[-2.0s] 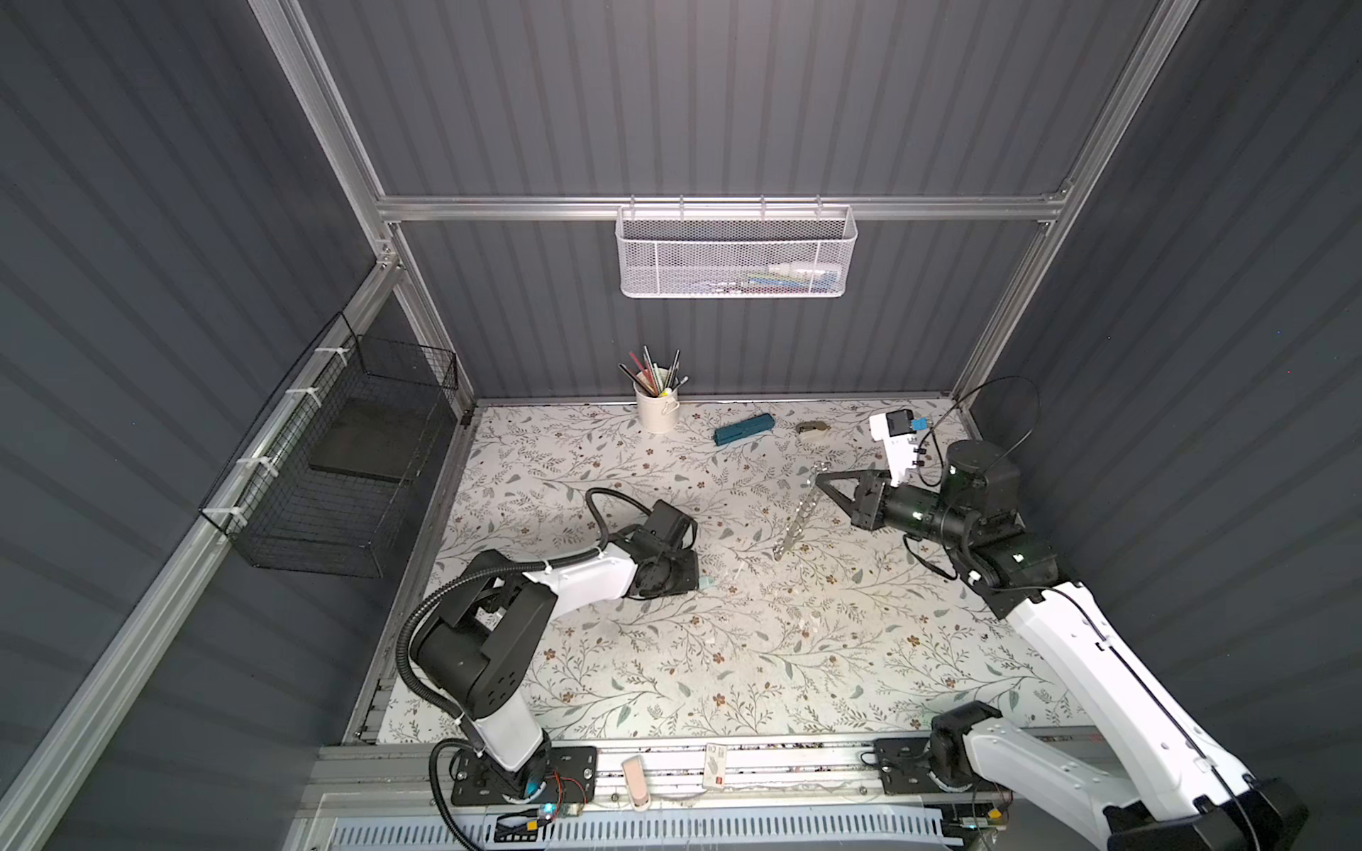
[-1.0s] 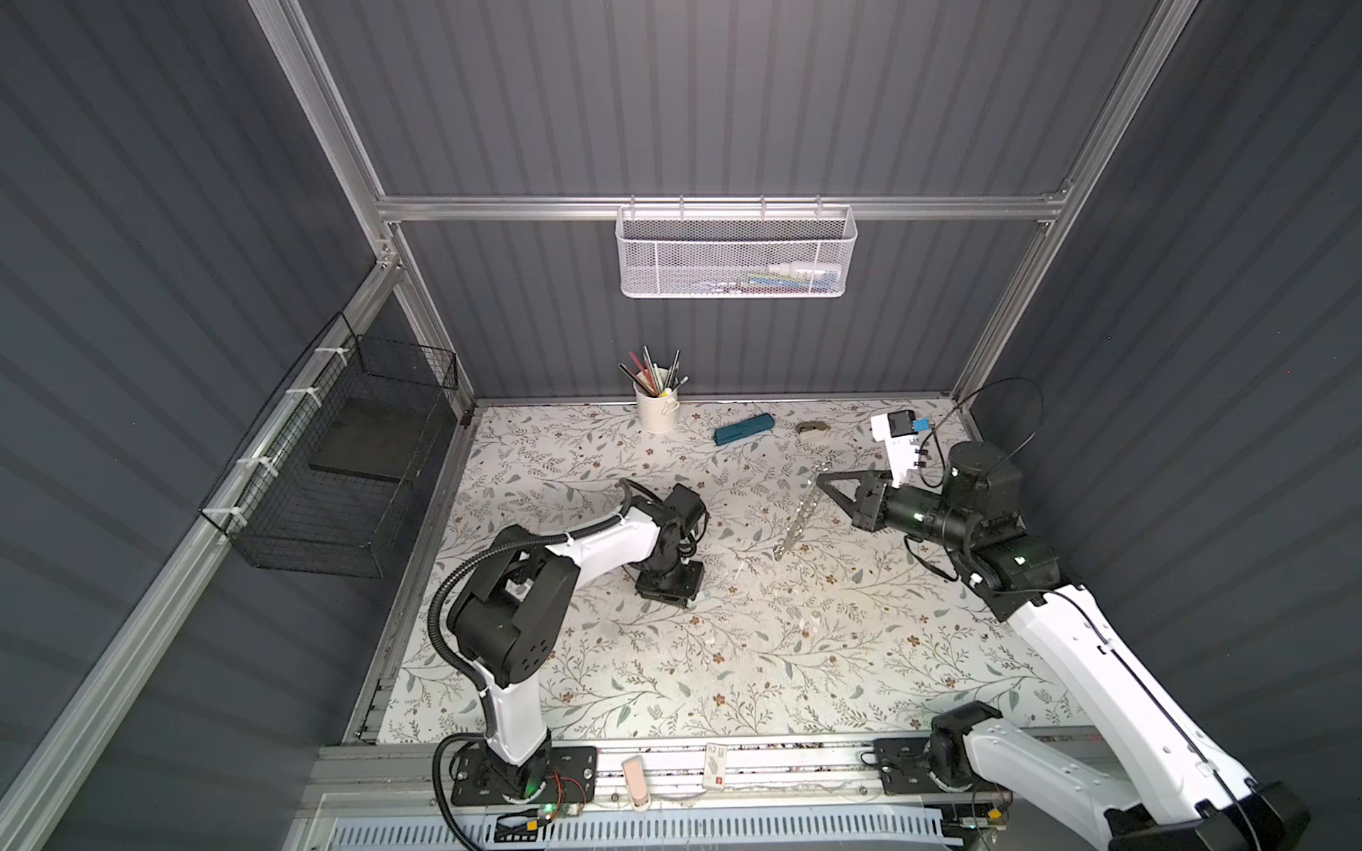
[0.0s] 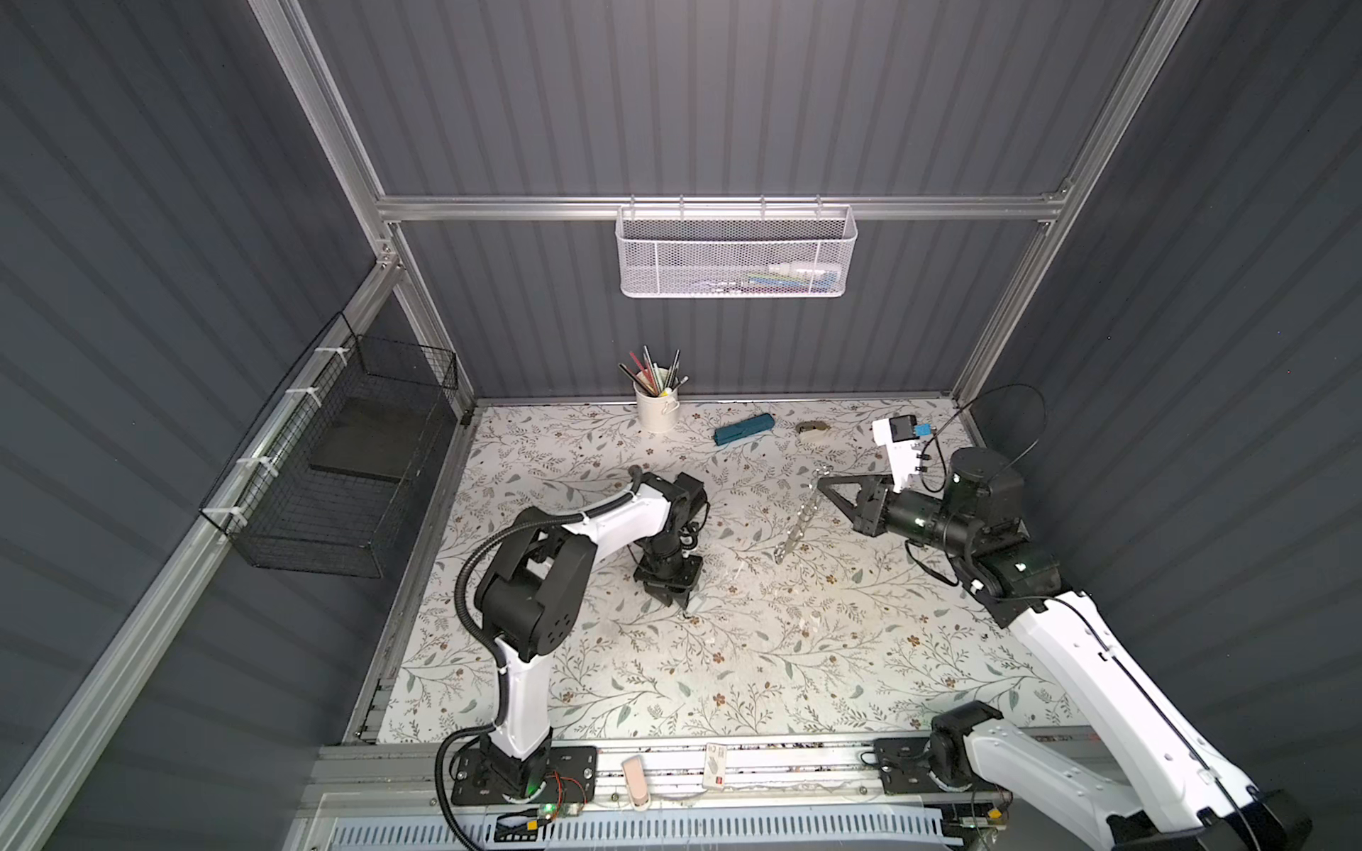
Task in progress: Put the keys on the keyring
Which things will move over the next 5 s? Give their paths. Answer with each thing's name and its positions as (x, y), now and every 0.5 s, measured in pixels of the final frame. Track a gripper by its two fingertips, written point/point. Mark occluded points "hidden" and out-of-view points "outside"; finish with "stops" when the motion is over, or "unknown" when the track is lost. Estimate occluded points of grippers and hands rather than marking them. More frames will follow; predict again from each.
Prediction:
metal keyring with perforated strip: (800, 519) (800, 519) (800, 515) (799, 516) (798, 517) (798, 517) (798, 517) (798, 512) (805, 482) (808, 459) (795, 452)
key with mint tag: (689, 606) (689, 606) (689, 606) (687, 608) (685, 610) (685, 611) (685, 611) hidden hidden (766, 413) (776, 430)
robot's left gripper: (670, 605)/(684, 607) (668, 604)/(682, 601) (676, 611)/(690, 607) (682, 616)/(693, 613) (679, 619)/(686, 617) (680, 620)/(685, 619) (684, 619)/(685, 619) (690, 585)/(690, 584) (706, 480)/(706, 480) (752, 396)/(752, 396) (771, 426)/(771, 426)
robot's right gripper: (820, 482)/(820, 482) (819, 483)/(819, 483) (819, 479)/(819, 479) (818, 480)/(818, 480) (817, 481)/(817, 481) (817, 481)/(817, 481) (817, 481)/(817, 481) (817, 478)/(817, 478) (825, 444)/(825, 444) (827, 419)/(828, 419) (808, 413)/(809, 413)

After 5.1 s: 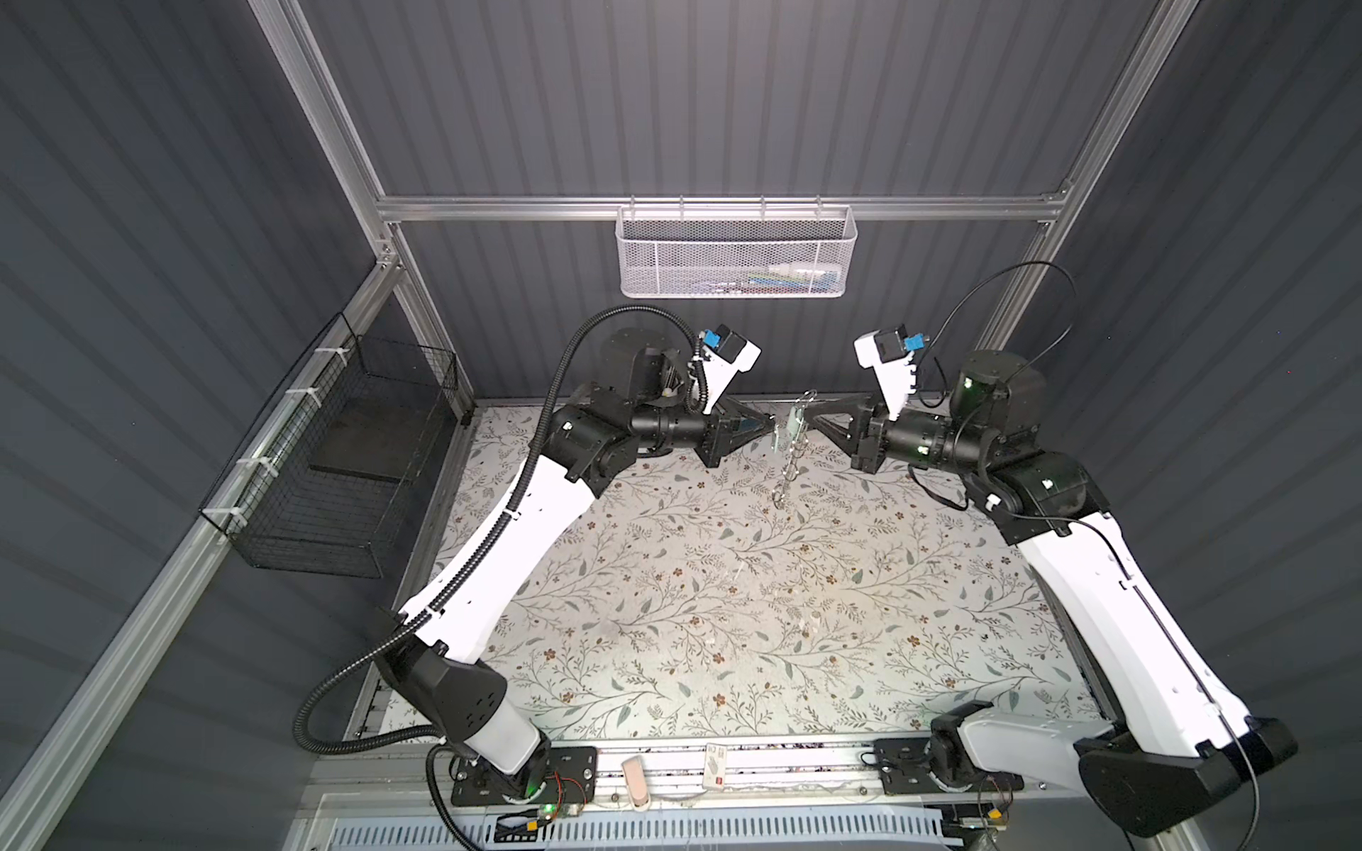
robot's right gripper: (806, 413)/(806, 412) (797, 421)/(798, 420) (790, 425)/(790, 424) stops

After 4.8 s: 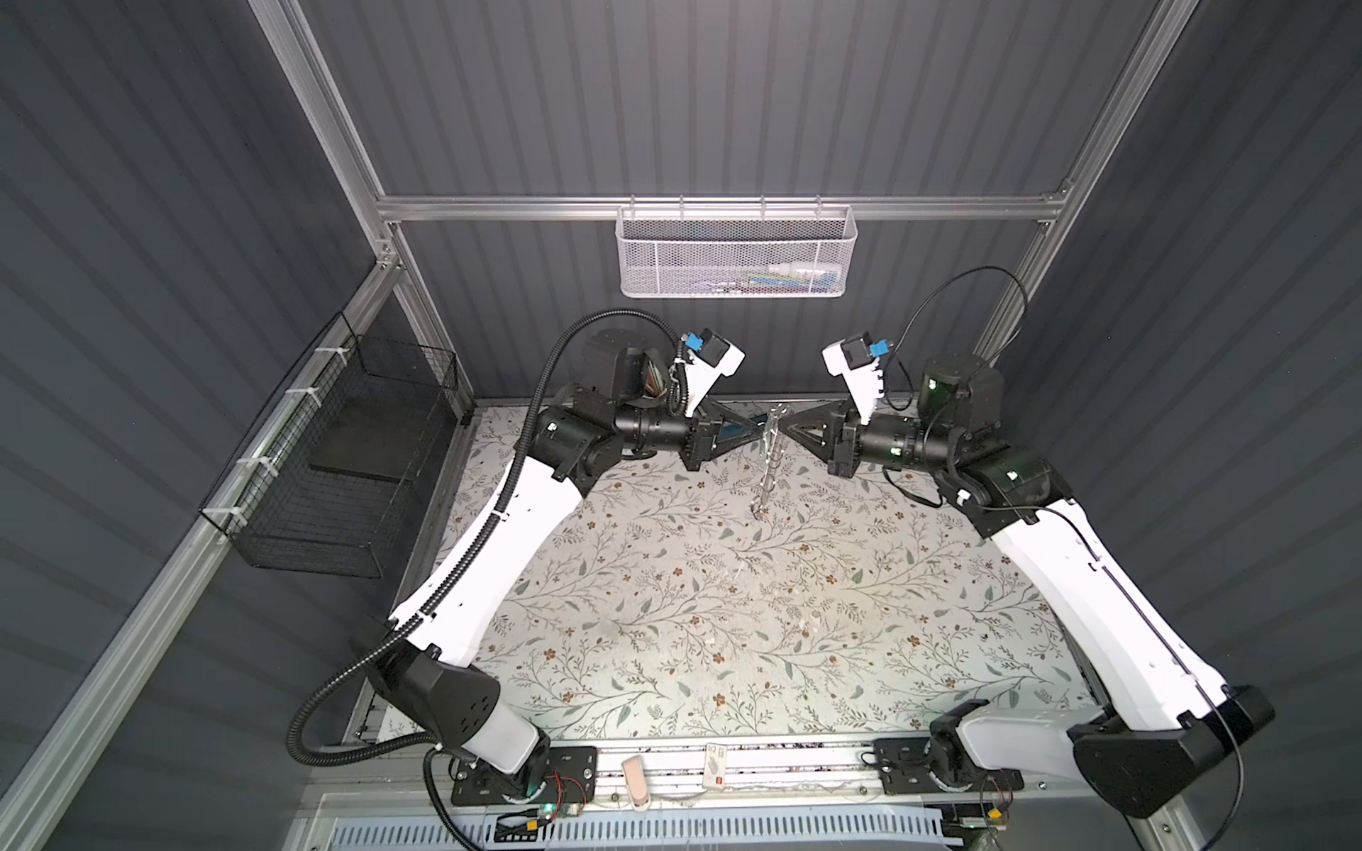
robot's left gripper: (761, 433)/(762, 433) (762, 434)/(762, 434) (763, 434)/(763, 434) (763, 434)/(763, 434) (764, 434)/(764, 434) (763, 432)/(763, 433) (763, 433)/(764, 433) (764, 433)/(764, 434) (759, 423)/(759, 424) (757, 424)/(757, 425) (729, 433)/(729, 433)

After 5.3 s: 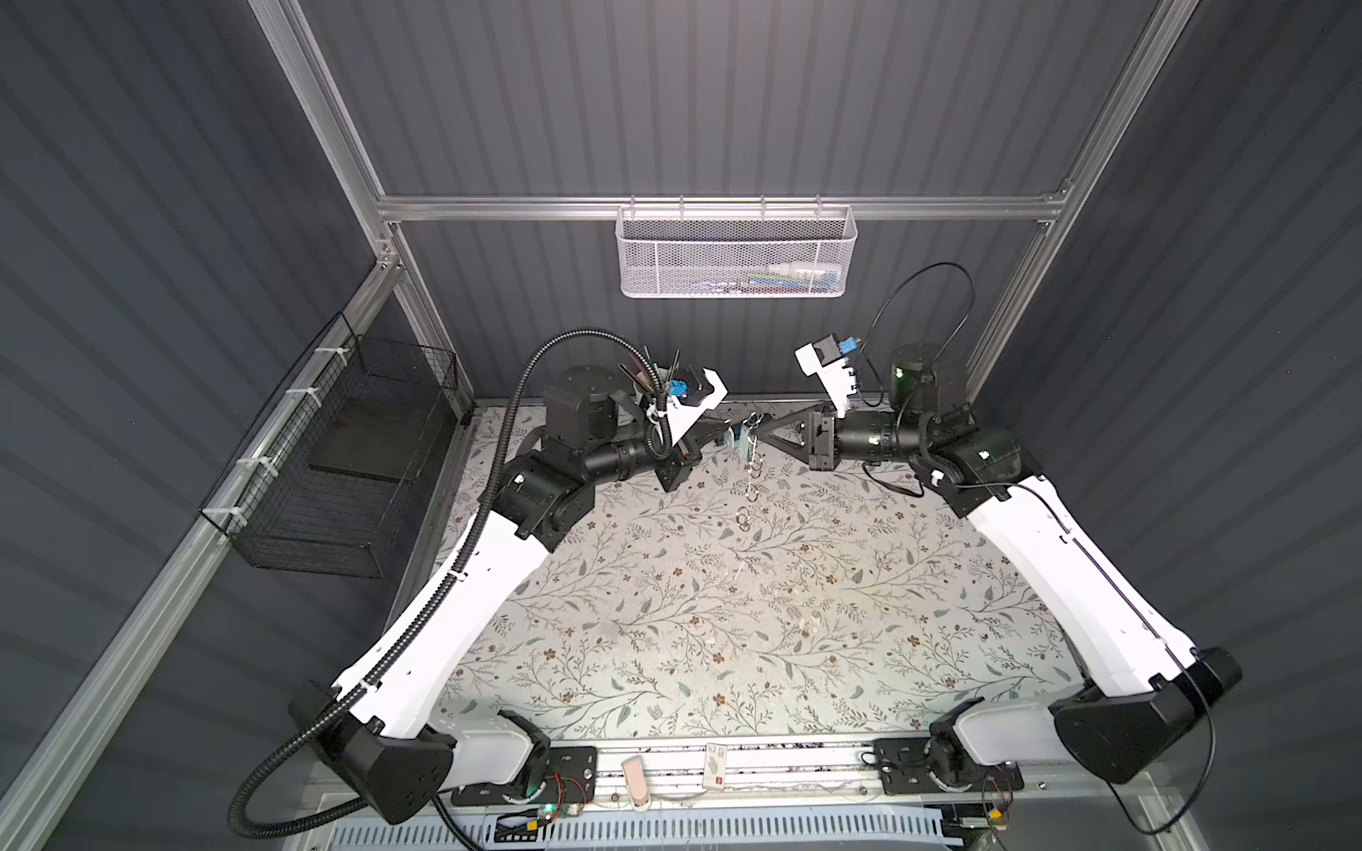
metal keyring with perforated strip: (751, 466) (747, 468) (747, 468) (748, 467) (750, 466) (763, 460) (770, 454) stops
robot's left gripper: (727, 427)/(728, 427) (738, 436)/(738, 437) (740, 434)/(740, 434) (743, 438)/(743, 438) (745, 442)/(745, 443) (759, 448)/(760, 450) (738, 417)/(755, 434) (749, 386)/(758, 390) (768, 402)/(775, 407) (778, 408)/(782, 413) (781, 411)/(784, 414)
robot's right gripper: (758, 431)/(759, 431) (757, 430)/(757, 430) (756, 430)/(756, 430) (756, 429)/(757, 429) (763, 428)/(763, 428) (771, 427)/(771, 426) (782, 415)/(783, 415) (786, 405)/(786, 404) stops

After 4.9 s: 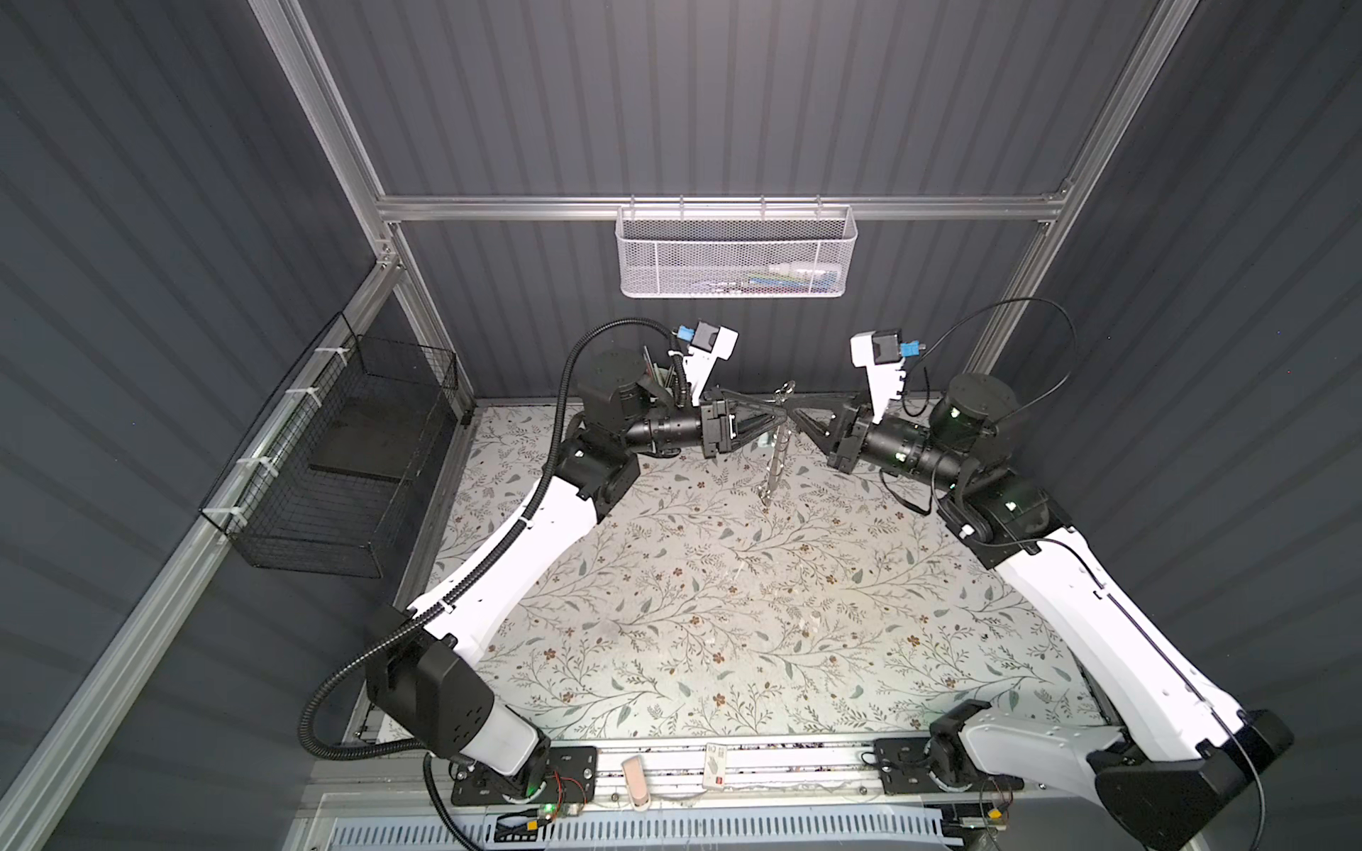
metal keyring with perforated strip: (777, 445) (773, 447) (773, 447) (779, 449) (770, 457) (756, 470) (759, 474) (761, 476) stops
key with mint tag: (764, 436) (762, 439) (762, 440) (762, 440) (762, 447) (744, 457) (746, 460) stops
robot's left gripper: (781, 411)/(784, 414) (778, 401)/(781, 405) (778, 405)/(781, 408) (779, 409)/(779, 409) (772, 417)/(772, 417) (754, 432)/(754, 432) (758, 435)/(758, 435) stops
robot's right gripper: (785, 404)/(786, 403) (784, 406)/(785, 405) (784, 407)/(785, 406) (784, 407)/(786, 405) (795, 418)/(801, 413) (784, 419)/(787, 414) (767, 438)/(769, 435) stops

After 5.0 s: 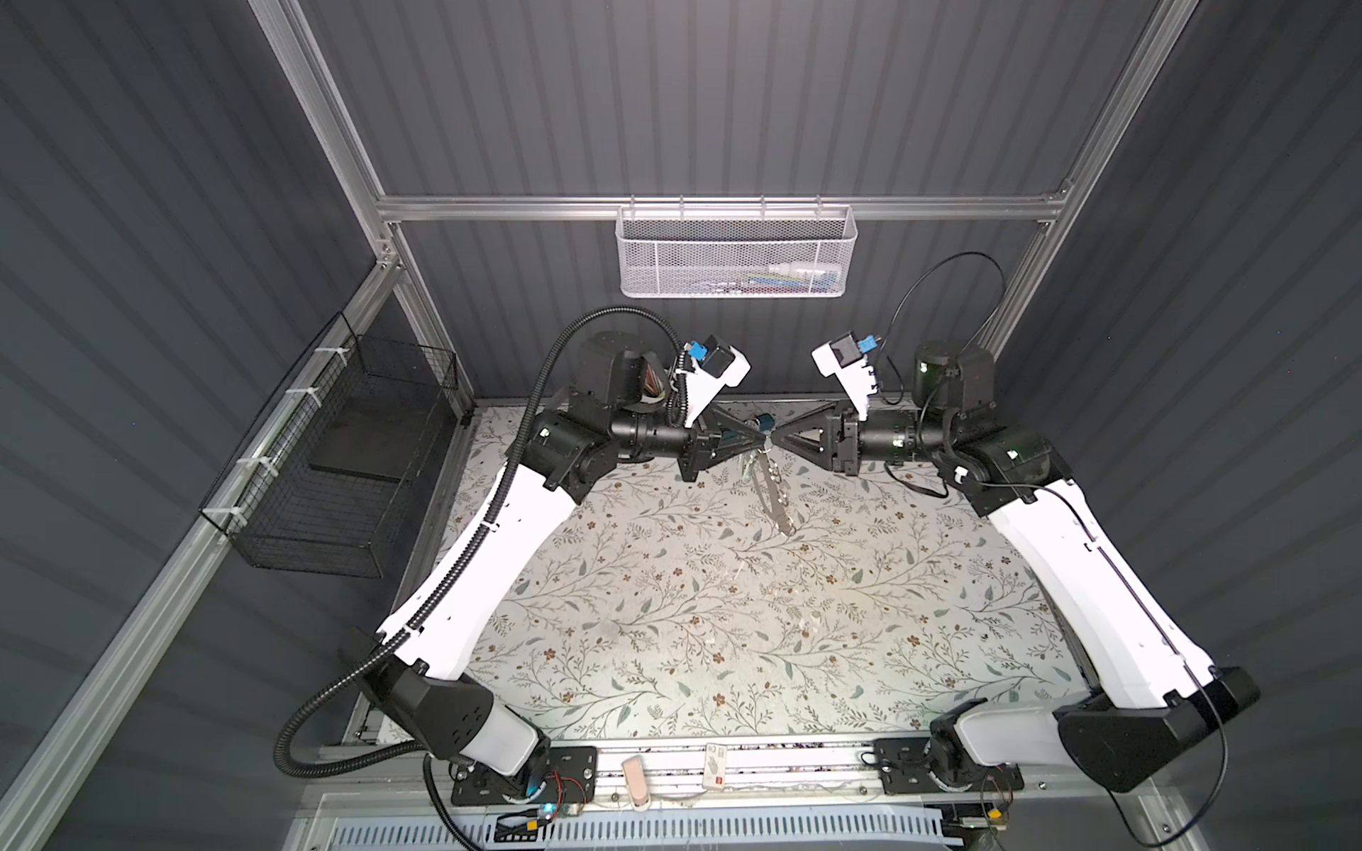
metal keyring with perforated strip: (770, 481) (762, 481) (762, 480) (758, 471) (766, 421) stops
key with mint tag: (753, 464) (758, 464) (755, 465) (750, 456) (762, 410) (764, 406) stops
robot's left gripper: (764, 441)/(764, 441) (764, 441)/(764, 441) (764, 442)/(764, 443) (750, 414)/(761, 430) (748, 372)/(756, 379) (765, 371)/(768, 375) (769, 379)/(769, 380) (776, 389)/(776, 389) (754, 374)/(758, 378) (773, 377)/(778, 384) (777, 379)/(779, 382)
robot's right gripper: (772, 437)/(776, 431) (768, 441)/(770, 437) (765, 445)/(765, 445) (765, 437)/(765, 437) (783, 383)/(783, 383) stops

